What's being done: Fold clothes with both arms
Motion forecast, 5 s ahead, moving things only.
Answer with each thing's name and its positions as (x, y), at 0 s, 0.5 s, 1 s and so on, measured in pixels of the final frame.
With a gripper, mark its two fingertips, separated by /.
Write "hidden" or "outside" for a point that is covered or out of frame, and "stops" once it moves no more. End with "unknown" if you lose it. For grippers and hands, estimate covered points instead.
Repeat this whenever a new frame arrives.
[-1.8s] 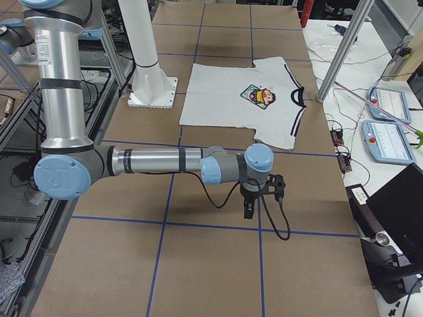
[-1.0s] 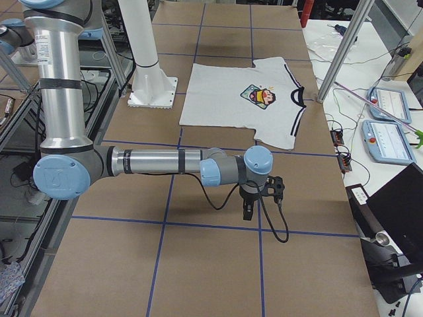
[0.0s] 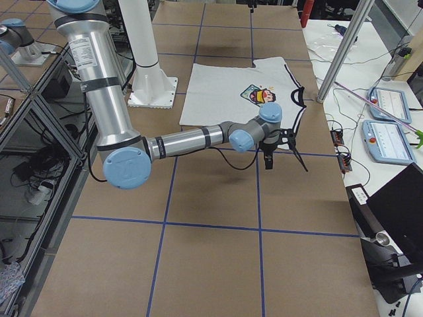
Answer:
robot's right gripper: (267, 151)/(268, 168) (288, 139)/(288, 155) (292, 136)/(291, 151) (295, 140)/(294, 154) (297, 144)/(296, 148) (295, 142)/(295, 142) (293, 143)/(293, 149) (293, 143)/(292, 154) (294, 144)/(293, 153) (294, 146)/(294, 146) (291, 128)/(291, 128)

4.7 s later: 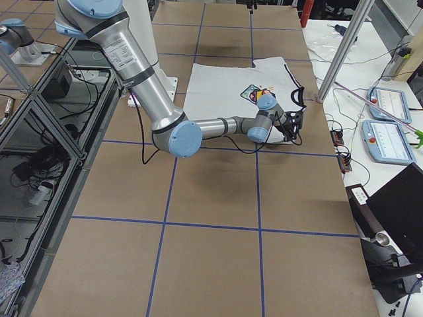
robot's left gripper: (255, 11)/(251, 15) (255, 11)/(251, 15) (254, 11)/(249, 15) (253, 12)/(250, 16) (260, 19)/(258, 22) (268, 35)/(268, 38) (273, 45)/(276, 49) (276, 54)/(281, 56) (279, 56)/(284, 59) (281, 58)/(284, 60) (283, 59)/(283, 59)
robot's right gripper: (295, 139)/(295, 139) (290, 115)/(290, 115) (293, 111)/(293, 111) (295, 109)/(293, 114) (289, 98)/(286, 111) (275, 100)/(272, 115) (272, 103)/(269, 118) (271, 104)/(268, 120) stops

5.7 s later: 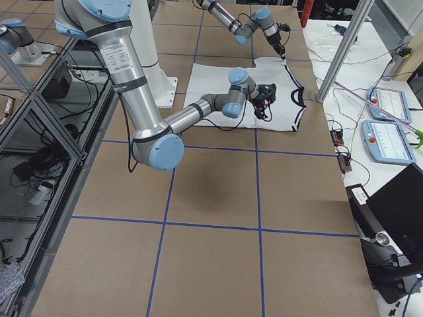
robot's left gripper: (284, 60)/(284, 60) (285, 69)/(285, 69) (287, 71)/(287, 71) (285, 70)/(287, 71) (274, 66)/(276, 67) (261, 60)/(263, 60) (259, 60)/(261, 61) stops
robot's right gripper: (269, 102)/(266, 117) (269, 103)/(266, 118) (269, 103)/(266, 118) (268, 98)/(265, 113) (245, 89)/(241, 102) (219, 92)/(212, 104) (203, 102)/(193, 112) (195, 112)/(185, 121) (189, 117)/(178, 125) (187, 118)/(177, 125) (185, 120)/(179, 124)

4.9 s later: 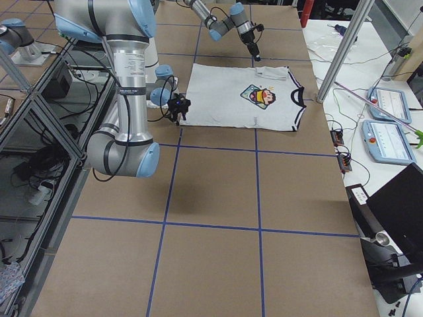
robot's left gripper: (257, 62)/(259, 62) (256, 62)/(258, 62) (243, 64)/(245, 64) (217, 62)/(220, 63) (199, 64)/(202, 67) (194, 65)/(197, 68) (193, 64)/(197, 68) (193, 65)/(196, 69) (194, 66)/(195, 68) (193, 66)/(193, 66) (187, 60)/(187, 60)
robot's right gripper: (186, 119)/(178, 125) (182, 121)/(181, 121) (181, 119)/(181, 120) (181, 118)/(181, 118) (181, 118)/(181, 118) (181, 117)/(181, 118) (181, 117)/(181, 118) (181, 117)/(181, 118) (181, 117)/(181, 118) (181, 117)/(181, 117) (177, 113)/(177, 113)

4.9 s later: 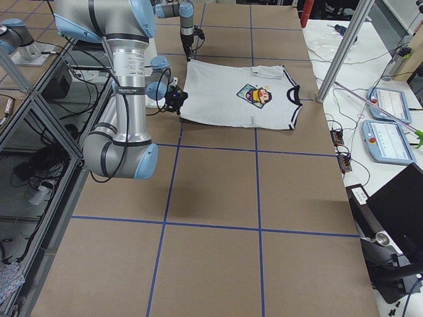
white printed T-shirt: (239, 96) (234, 95) (236, 95) (244, 95) (251, 96) (256, 96) (258, 97) stops
robot's left gripper: (189, 62)/(189, 62) (185, 57)/(185, 57) (196, 51)/(196, 51) (220, 50)/(220, 50) (242, 52)/(242, 53) (256, 53)/(256, 54) (266, 56)/(266, 57) (269, 60)/(269, 60) stops
robot's right gripper: (179, 114)/(179, 115) (172, 106)/(172, 107) (185, 101)/(185, 102) (215, 102)/(215, 102) (244, 106)/(244, 106) (267, 113)/(267, 113) (279, 118)/(279, 118) (283, 119)/(282, 119) (283, 119)/(283, 120) (284, 118)/(283, 119) (287, 115)/(286, 116)

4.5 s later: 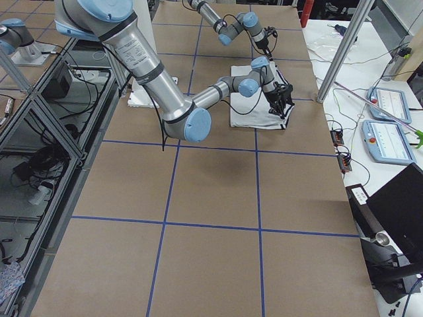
white printed T-shirt: (259, 97) (259, 97) (259, 97) (259, 97) (259, 97) (259, 97) (259, 97) (259, 97) (258, 97) (257, 98) (248, 100)
robot's right gripper: (284, 118)/(283, 119) (287, 115)/(286, 117) (279, 108)/(276, 112) (257, 106)/(252, 112) (247, 113)/(239, 120) (241, 117)/(233, 124) (239, 119)/(231, 126) (239, 121)/(231, 128) (236, 123)/(234, 125) (234, 118)/(233, 118) (204, 109)/(204, 109)

